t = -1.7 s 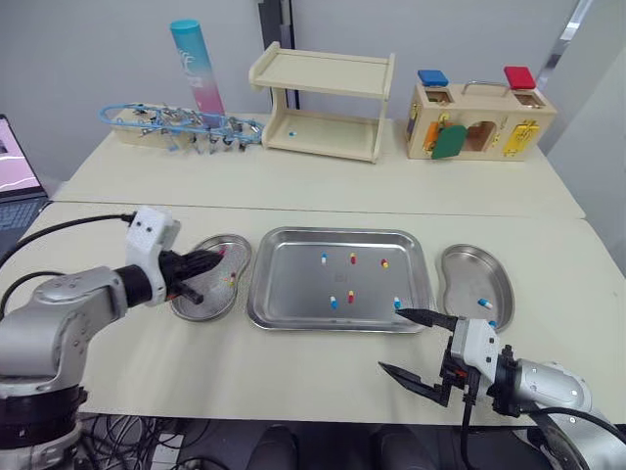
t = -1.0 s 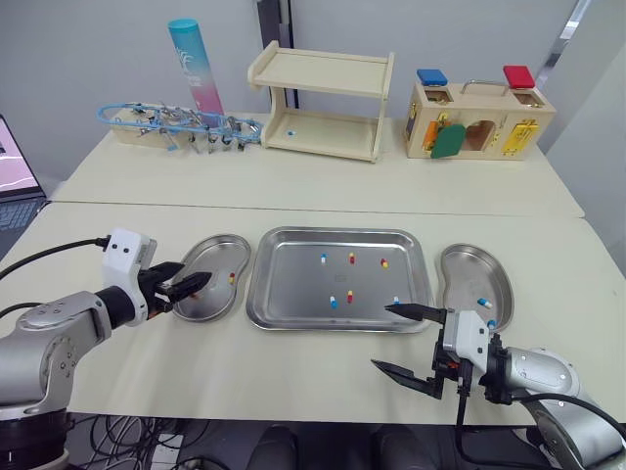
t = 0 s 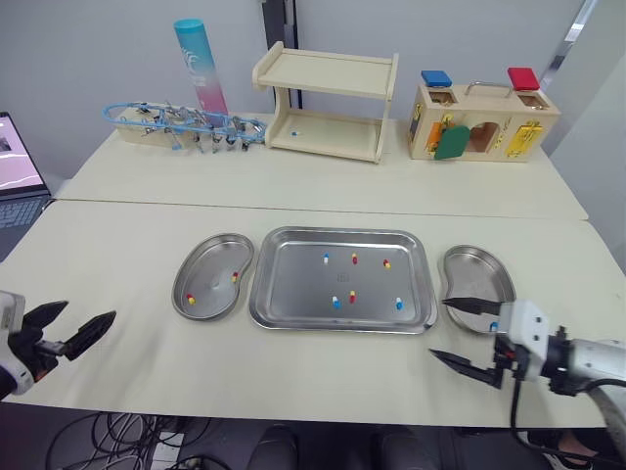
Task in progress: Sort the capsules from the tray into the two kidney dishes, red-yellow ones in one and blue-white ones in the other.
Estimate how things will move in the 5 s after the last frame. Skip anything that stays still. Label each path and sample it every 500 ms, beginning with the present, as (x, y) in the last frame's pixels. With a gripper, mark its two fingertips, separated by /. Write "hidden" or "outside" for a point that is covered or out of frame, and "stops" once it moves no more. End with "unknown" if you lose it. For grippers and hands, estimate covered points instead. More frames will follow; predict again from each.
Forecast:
left gripper: (68, 302)/(116, 311) (66, 334)/(111, 346) (85, 354)/(126, 372) (178, 339)/(204, 377) (249, 341)/(266, 397) (252, 344)/(271, 399) (249, 348)/(268, 401) (245, 356)/(261, 412) (248, 344)/(266, 399) (252, 335)/(271, 389) (284, 319)/(301, 380)
right gripper: (441, 302)/(428, 349) (539, 301)/(519, 340) (577, 306)/(556, 343) (570, 302)/(549, 338) (550, 275)/(526, 313) (398, 283)/(393, 309) (358, 289)/(350, 306) (339, 298)/(334, 313) (333, 298)/(331, 311) (326, 298)/(328, 306) (390, 287)/(390, 293)

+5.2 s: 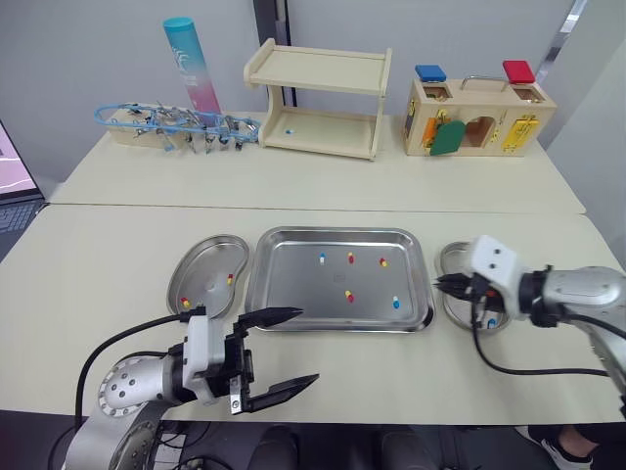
left gripper: (303, 310)/(320, 374) (306, 312)/(321, 376) (288, 320)/(304, 380) (254, 331)/(275, 382) (197, 322)/(231, 356) (116, 321)/(160, 337) (75, 330)/(120, 341) (198, 333)/(225, 372) (237, 326)/(264, 367) (241, 321)/(270, 361) (243, 317)/(273, 358)
right gripper: (436, 279)/(433, 285) (464, 276)/(456, 291) (488, 272)/(477, 295) (541, 293)/(529, 319) (575, 311)/(554, 343) (574, 313)/(549, 347) (572, 312)/(547, 346) (573, 307)/(549, 342) (477, 269)/(458, 306) (372, 253)/(358, 279) (332, 255)/(324, 272)

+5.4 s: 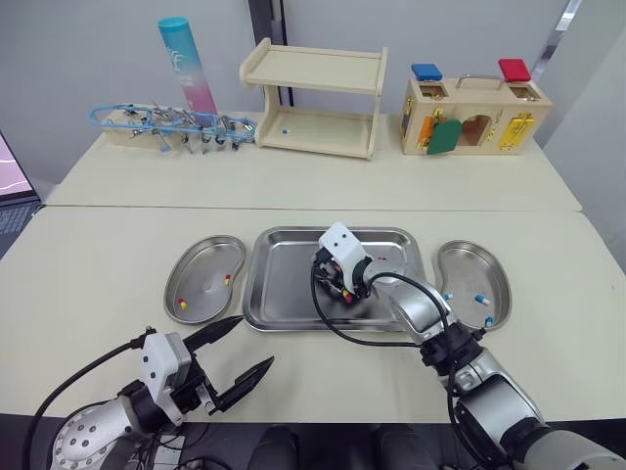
blue-white capsule: hidden hidden (348, 258) (402, 267) (478, 298) (484, 311) stops
left gripper: (245, 316)/(275, 356) (245, 317)/(276, 356) (259, 321)/(287, 367) (279, 327)/(300, 382) (297, 336)/(311, 401) (254, 326)/(276, 381) (69, 298)/(119, 315) (56, 323)/(105, 339) (131, 290)/(168, 316) (210, 271)/(238, 304) (304, 273)/(313, 309)
right gripper: (316, 256)/(316, 271) (315, 254)/(317, 264) (351, 256)/(350, 262) (407, 266)/(404, 271) (485, 291)/(479, 299) (510, 280)/(493, 303) (554, 282)/(541, 318) (578, 297)/(564, 339) (517, 292)/(509, 341) (447, 316)/(429, 363) (436, 328)/(416, 375)

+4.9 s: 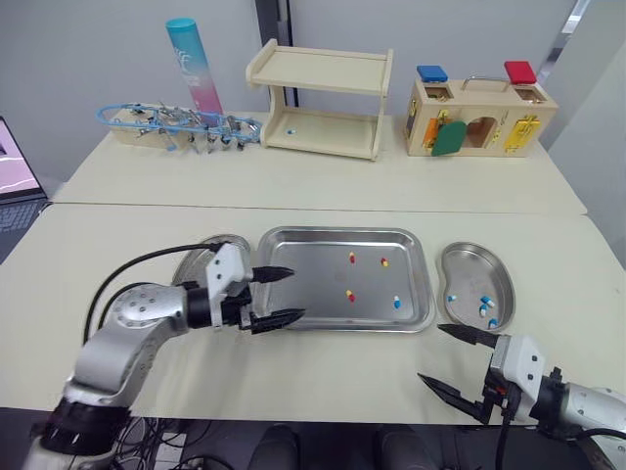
red-yellow capsule: (350, 296) (351, 296) hidden hidden hidden hidden hidden hidden (188, 272) stops
left gripper: (295, 272)/(305, 311) (340, 275)/(343, 301) (349, 283)/(351, 299) (357, 290)/(359, 298) (349, 286)/(351, 291) (279, 271)/(282, 275) (208, 254)/(217, 260) (183, 246)/(212, 258) (134, 259)/(166, 268) (76, 311)/(122, 316) (41, 341)/(95, 343)
right gripper: (437, 326)/(417, 373) (433, 337)/(415, 385) (433, 336)/(413, 383) (432, 334)/(411, 380) (428, 322)/(408, 368) (411, 316)/(394, 365) (394, 312)/(381, 365) (394, 311)/(382, 362) (416, 307)/(405, 356) (495, 297)/(481, 340) (541, 292)/(525, 332)

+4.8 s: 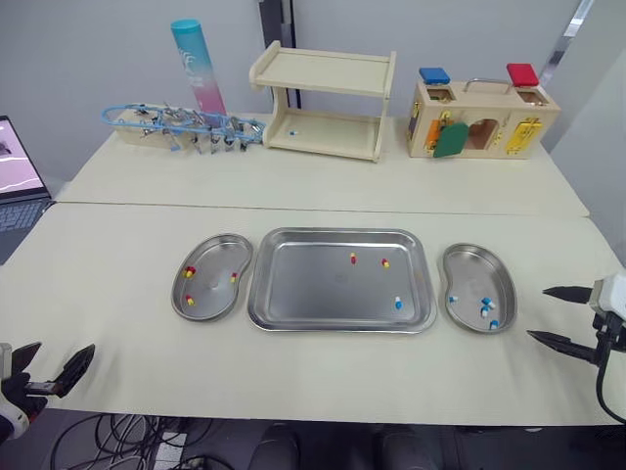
left gripper: (41, 343)/(95, 345) (41, 338)/(95, 341) (83, 314)/(129, 327) (194, 275)/(224, 307) (300, 255)/(326, 287) (339, 247)/(356, 264) (347, 249)/(362, 264) (354, 253)/(368, 265) (344, 252)/(350, 257) (275, 230)/(282, 236) (222, 242)/(246, 249)
right gripper: (542, 291)/(526, 331) (539, 293)/(524, 333) (490, 290)/(471, 337) (432, 312)/(410, 358) (432, 322)/(410, 366) (425, 327)/(401, 370) (419, 318)/(392, 360) (415, 312)/(388, 354) (412, 308)/(386, 350) (397, 295)/(375, 342) (388, 294)/(370, 342)

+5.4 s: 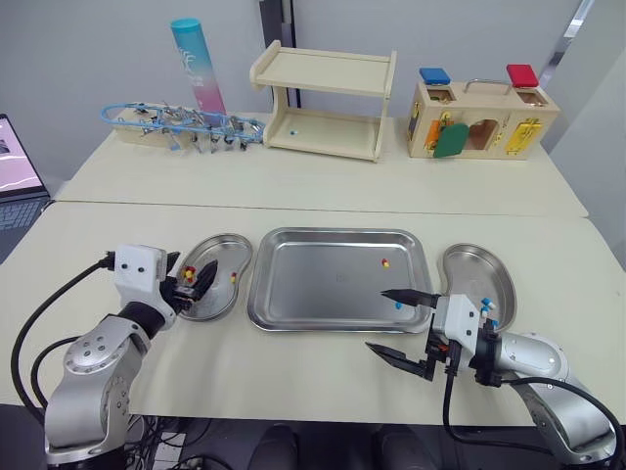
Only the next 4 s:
left gripper: (180, 252)/(217, 259) (108, 277)/(155, 287) (50, 307)/(103, 319) (57, 349)/(106, 364) (168, 352)/(198, 391) (246, 342)/(265, 397) (259, 337)/(278, 393) (265, 338)/(284, 393) (266, 338)/(287, 392)
right gripper: (380, 293)/(365, 343) (421, 285)/(405, 331) (475, 283)/(458, 325) (562, 300)/(541, 337) (568, 308)/(547, 344) (572, 316)/(550, 352) (546, 294)/(527, 334) (469, 276)/(457, 317) (425, 278)/(417, 308)

